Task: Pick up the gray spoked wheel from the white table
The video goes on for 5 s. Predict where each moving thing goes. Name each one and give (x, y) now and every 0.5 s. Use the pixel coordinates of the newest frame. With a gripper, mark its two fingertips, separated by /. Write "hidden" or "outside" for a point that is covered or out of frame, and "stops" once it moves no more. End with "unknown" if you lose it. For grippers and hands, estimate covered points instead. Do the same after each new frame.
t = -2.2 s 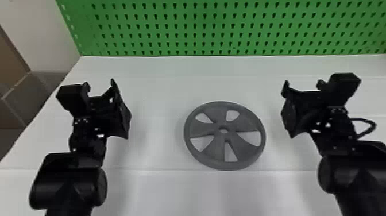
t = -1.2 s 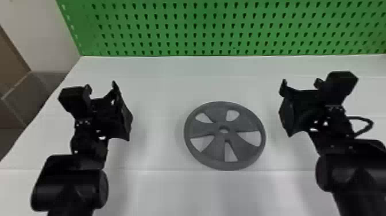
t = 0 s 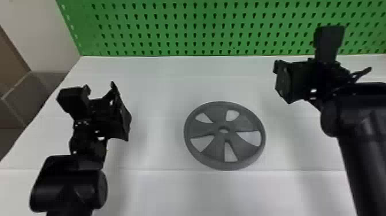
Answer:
robot's left gripper: (93, 87)/(116, 84) (92, 87)/(115, 85) (93, 87)/(115, 85) (93, 87)/(116, 84) (96, 85)/(119, 84) (98, 84)/(121, 83) stops
robot's right gripper: (278, 63)/(308, 61) (282, 51)/(314, 49) (279, 43)/(310, 41) (265, 64)/(293, 60) (269, 93)/(296, 89) (271, 104)/(298, 102) (270, 111)/(297, 110) (272, 114)/(299, 114) (265, 119)/(291, 119) (255, 128)/(282, 132) (252, 128)/(279, 131)

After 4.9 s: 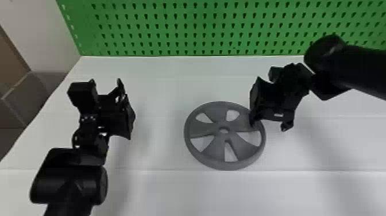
robot's right gripper: (254, 128)/(282, 131) (249, 125)/(276, 130) (254, 127)/(282, 134) (254, 128)/(281, 134) (253, 128)/(280, 134) (251, 134)/(276, 140) (252, 139)/(276, 144) (252, 137)/(275, 142) (251, 137)/(274, 142) (254, 140)/(270, 143) (258, 142)/(270, 144)

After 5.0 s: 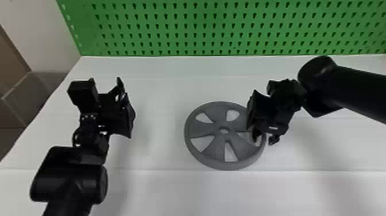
gray spoked wheel: (224, 135) (224, 135) (224, 135) (225, 136) (224, 134) (227, 120) (231, 99) (230, 74) (234, 49) (237, 36) (240, 32)
robot's left gripper: (98, 80)/(121, 80) (98, 80)/(122, 80) (99, 79)/(122, 79) (99, 79)/(122, 79) (99, 79)/(122, 79) (98, 81)/(121, 81) (97, 82)/(120, 82) (94, 84)/(117, 83) (91, 84)/(115, 83) (89, 84)/(113, 84) (88, 84)/(112, 83)
robot's right gripper: (258, 142)/(270, 144) (258, 142)/(270, 144) (262, 143)/(268, 144) (264, 143)/(267, 143) (262, 142)/(265, 143) (265, 128)/(268, 129) (268, 104)/(271, 104) (265, 78)/(268, 78) (271, 55)/(273, 55) (280, 27)/(283, 28) (281, 20)/(284, 20)

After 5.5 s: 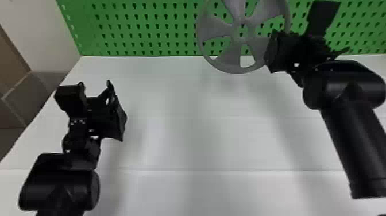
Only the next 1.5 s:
gray spoked wheel: (243, 28) (241, 45) (245, 61) (247, 72)
robot's left gripper: (88, 84)/(111, 83) (92, 84)/(115, 83) (99, 84)/(122, 82) (103, 88)/(125, 86)
robot's right gripper: (284, 32)/(287, 32) (282, 52)/(285, 52) (286, 74)/(289, 75) (289, 81)/(292, 82)

